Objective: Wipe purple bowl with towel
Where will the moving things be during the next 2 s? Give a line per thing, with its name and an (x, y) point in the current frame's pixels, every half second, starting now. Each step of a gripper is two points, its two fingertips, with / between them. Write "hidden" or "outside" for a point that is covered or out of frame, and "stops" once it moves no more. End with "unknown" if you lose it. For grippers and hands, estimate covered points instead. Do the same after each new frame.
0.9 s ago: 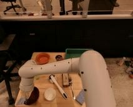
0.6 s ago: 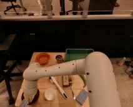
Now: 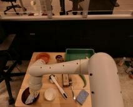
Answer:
small blue-gray towel: (31, 98) (28, 95) (22, 98) (22, 103) (30, 101)
robot's right gripper: (34, 97)/(33, 96) (31, 93)/(30, 93) (26, 95)/(25, 95) (26, 100)/(24, 100) (33, 100)/(32, 100)

